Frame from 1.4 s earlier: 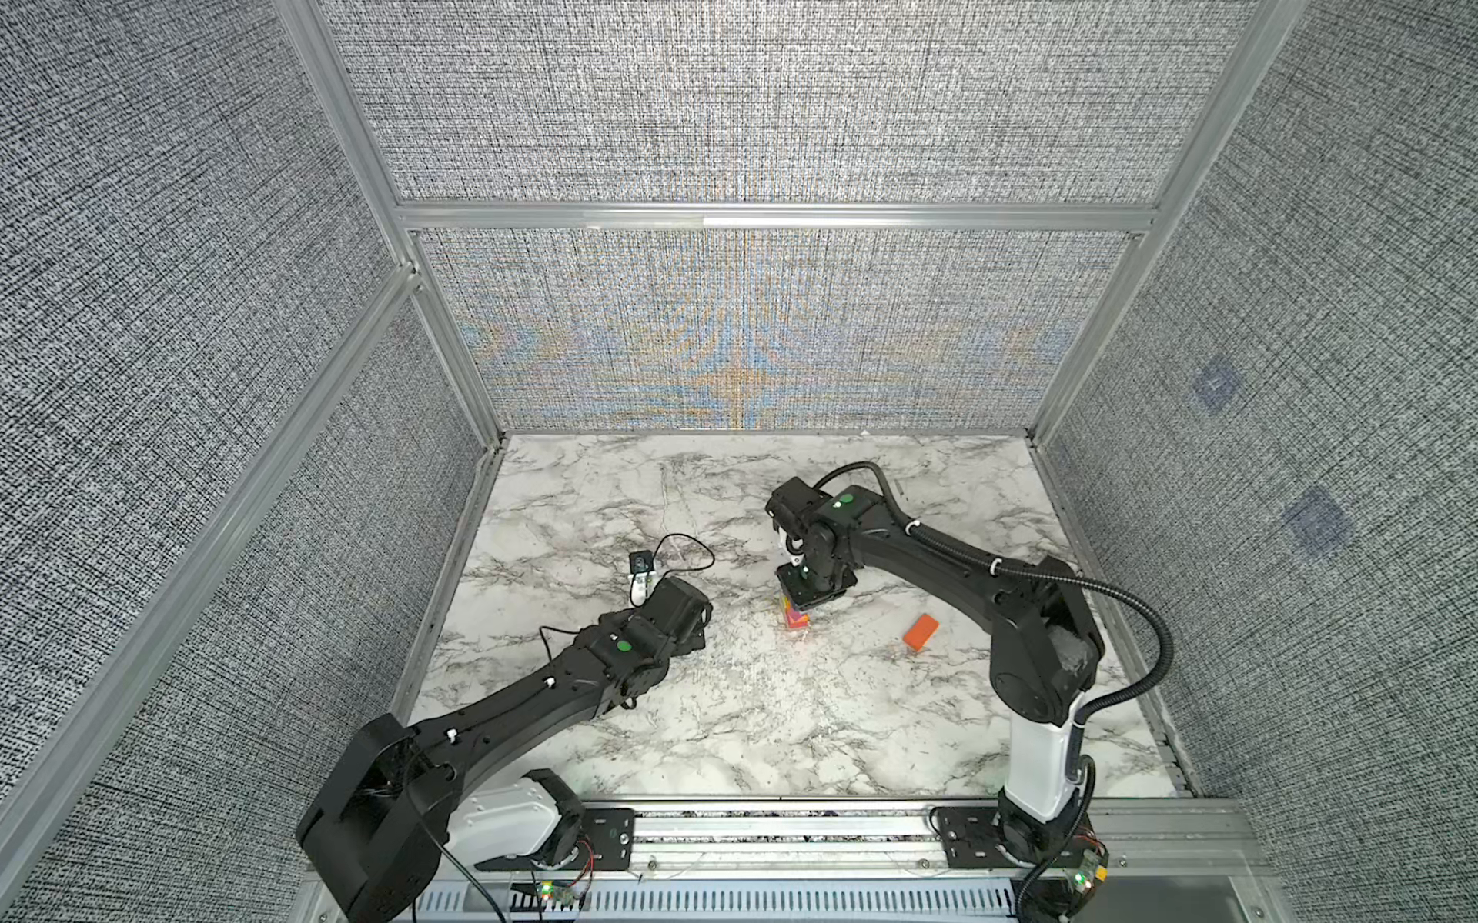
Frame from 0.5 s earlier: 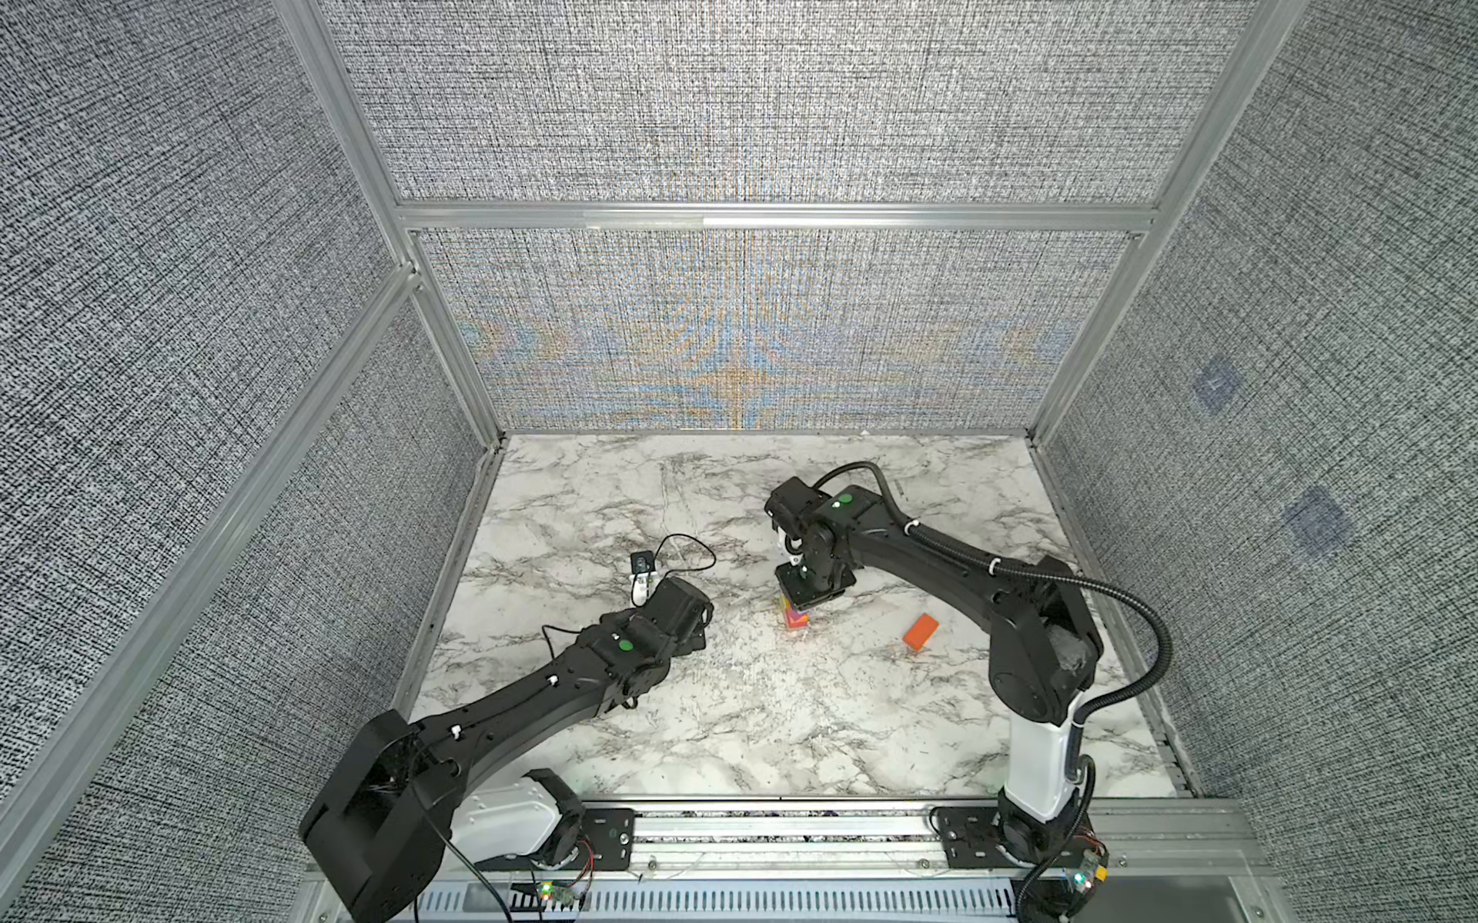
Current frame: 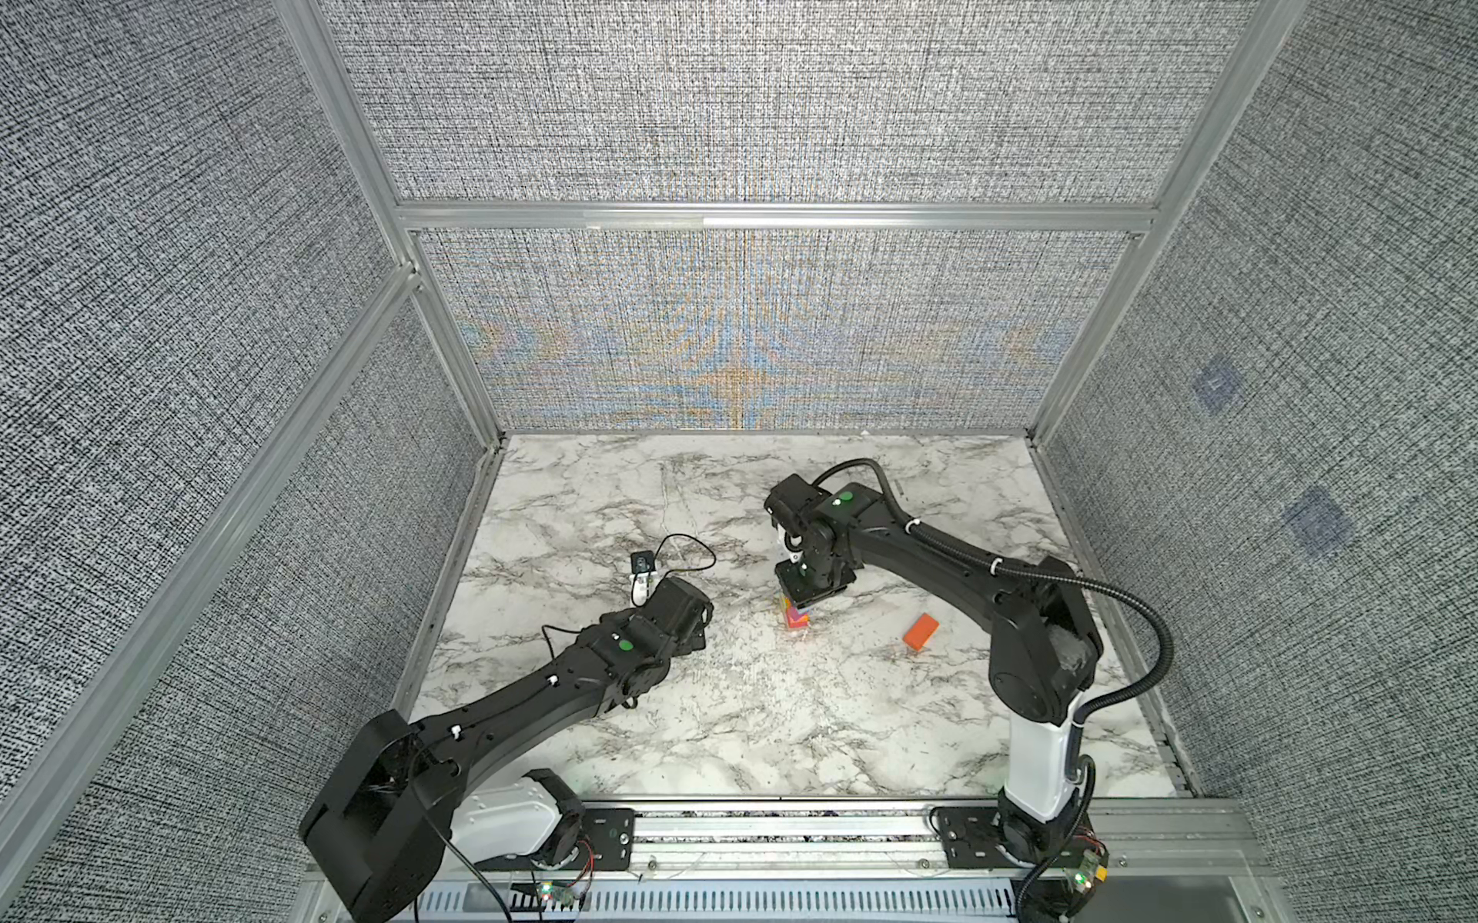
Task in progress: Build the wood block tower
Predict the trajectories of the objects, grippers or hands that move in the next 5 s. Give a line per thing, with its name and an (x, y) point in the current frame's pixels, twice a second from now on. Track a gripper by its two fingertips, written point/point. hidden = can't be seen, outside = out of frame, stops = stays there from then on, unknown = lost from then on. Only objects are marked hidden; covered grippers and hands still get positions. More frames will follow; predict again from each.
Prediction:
robot's left gripper: (627, 622)/(687, 613) (628, 617)/(689, 609) (633, 614)/(694, 607) (653, 614)/(713, 609) (658, 619)/(718, 618) stops
robot's right gripper: (793, 602)/(812, 594) (796, 593)/(816, 585) (835, 595)/(857, 588) (914, 626)/(943, 627) (935, 633)/(970, 643) (926, 624)/(960, 634) (913, 623)/(945, 633) (905, 625)/(932, 632) (895, 622)/(914, 625) stops

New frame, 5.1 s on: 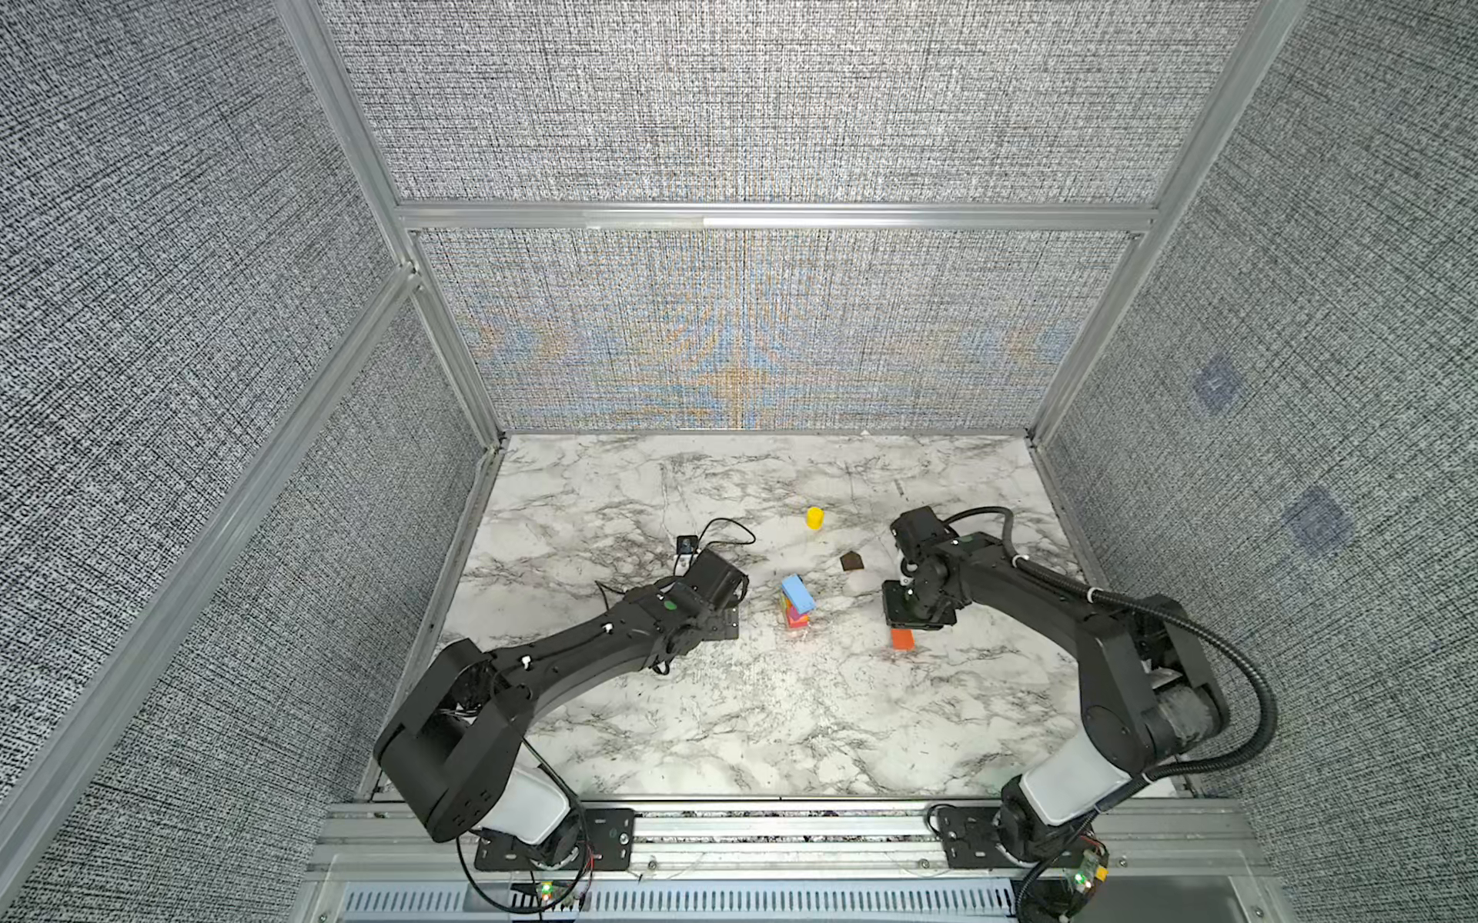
orange rectangular block: (901, 632) (898, 635) (896, 637) (894, 639) (888, 622) (874, 603) (845, 588) (814, 584) (797, 587) stops
robot's right gripper: (890, 622)/(907, 622) (880, 630)/(905, 629) (878, 633)/(902, 631) (885, 636)/(901, 634) (883, 619)/(899, 618) (867, 595)/(884, 592) (835, 582)/(851, 577) (802, 580)/(817, 574) (786, 585)/(801, 578) stops

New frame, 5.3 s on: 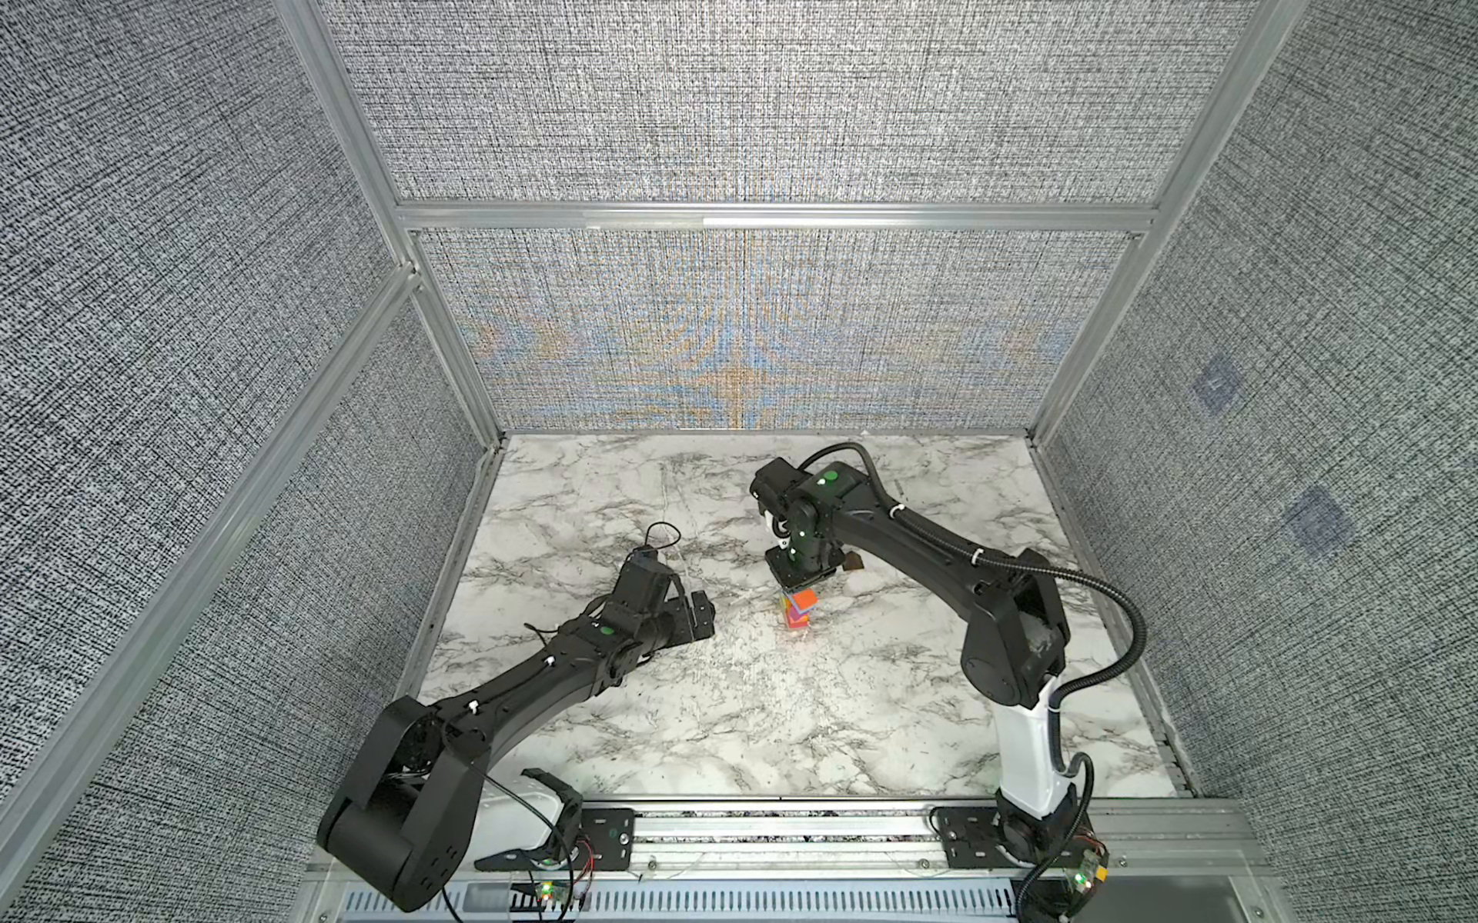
robot's left gripper: (661, 623)/(712, 610) (661, 622)/(712, 610) (661, 621)/(712, 608) (658, 611)/(711, 597) (661, 579)/(716, 567) (667, 552)/(721, 539) (660, 540)/(710, 525) stops
robot's right gripper: (790, 587)/(805, 580) (791, 587)/(806, 580) (789, 590)/(811, 579) (791, 580)/(819, 566) (810, 556)/(859, 539) (805, 534)/(855, 523) (800, 515)/(837, 506) (803, 513)/(830, 507) (805, 517)/(825, 512) (808, 514)/(821, 511) (815, 503)/(829, 500)

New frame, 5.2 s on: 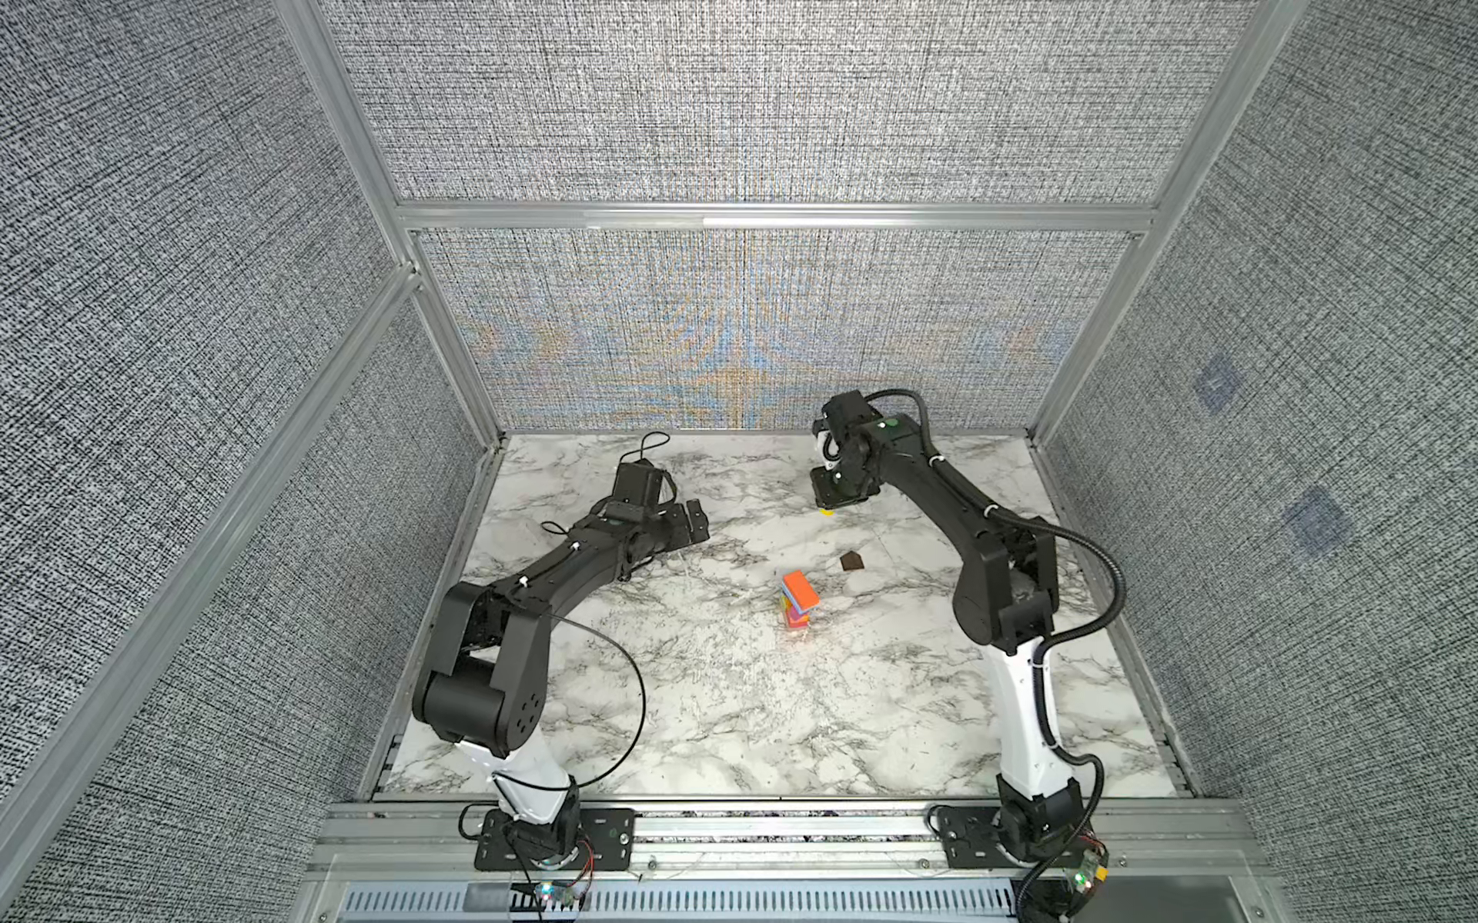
yellow cylinder block: (827, 505) (834, 512) hidden hidden hidden hidden hidden hidden hidden hidden (801, 579)
robot's left gripper: (658, 536)/(706, 521) (668, 536)/(720, 525) (670, 557)/(726, 549) (658, 596)/(715, 587) (657, 606)/(714, 596) (658, 604)/(715, 594) (659, 604)/(715, 594) (659, 604)/(715, 594) (659, 604)/(715, 594) (659, 602)/(715, 592) (655, 582)/(713, 573)
robot's right gripper: (820, 502)/(834, 498) (829, 511)/(844, 507) (829, 532)/(845, 526) (819, 565)/(834, 558) (805, 579)/(820, 571) (799, 581)/(814, 573) (797, 582)/(812, 574) (794, 579)/(809, 572) (793, 581)/(808, 573) (788, 582)/(813, 570) (808, 559)/(840, 545)

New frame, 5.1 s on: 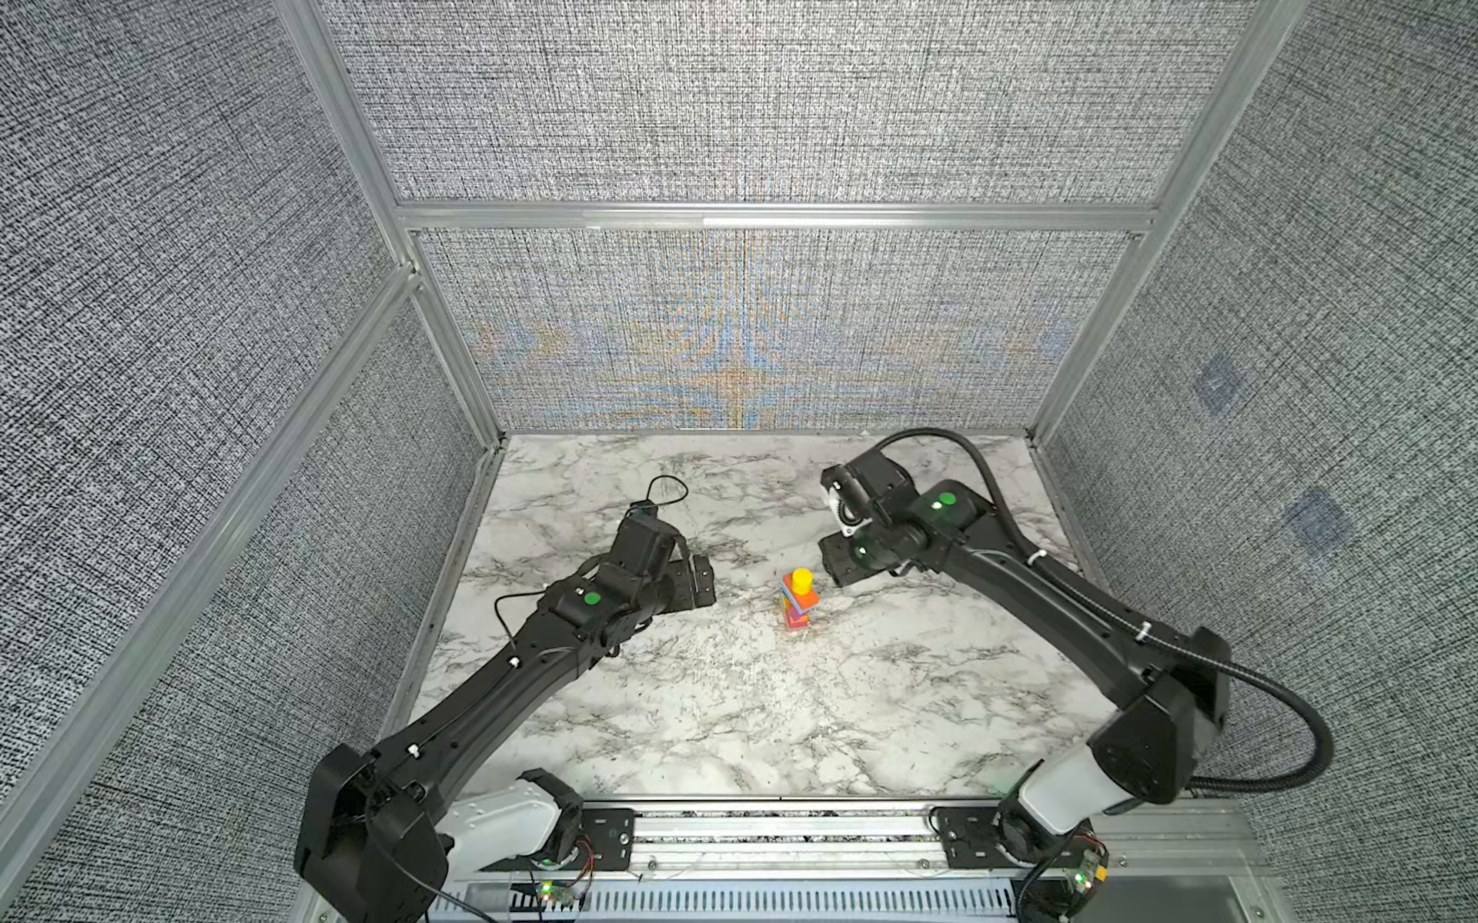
robot's left gripper: (653, 583)/(711, 573) (647, 602)/(704, 593) (647, 585)/(705, 576) (655, 578)/(710, 570) (657, 576)/(712, 567) (650, 581)/(705, 570) (643, 594)/(699, 581) (636, 601)/(692, 586) stops
robot's right gripper: (827, 564)/(861, 550) (876, 572)/(884, 573) (857, 542)/(858, 542) (855, 534)/(856, 534) (855, 541)/(856, 541) (857, 555)/(858, 555) (856, 580)/(857, 580) (849, 574)/(866, 575) (832, 568)/(860, 566) (829, 569)/(853, 566) (830, 572)/(848, 569)

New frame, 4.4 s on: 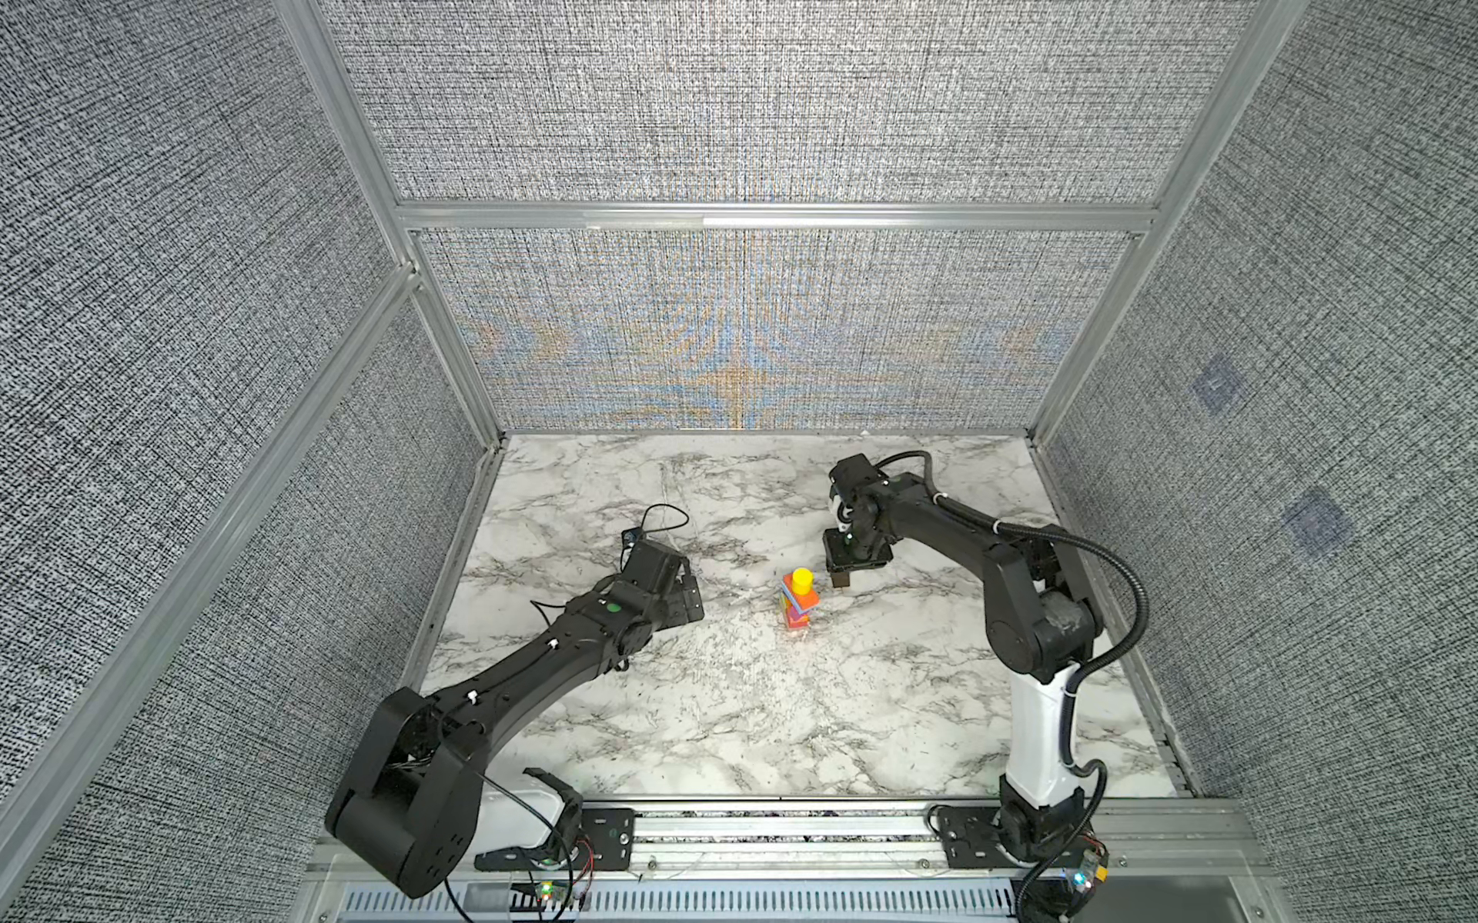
small dark brown block: (838, 577) (839, 577) (840, 577) (841, 577) (843, 563) (845, 554) (825, 561) (810, 567) stops
robot's right gripper: (830, 568)/(854, 565) (830, 571)/(849, 568) (830, 574)/(849, 571) (835, 573)/(849, 570) (839, 559)/(854, 556) (839, 550)/(854, 546) (817, 552)/(833, 546) (805, 564)/(820, 558) stops

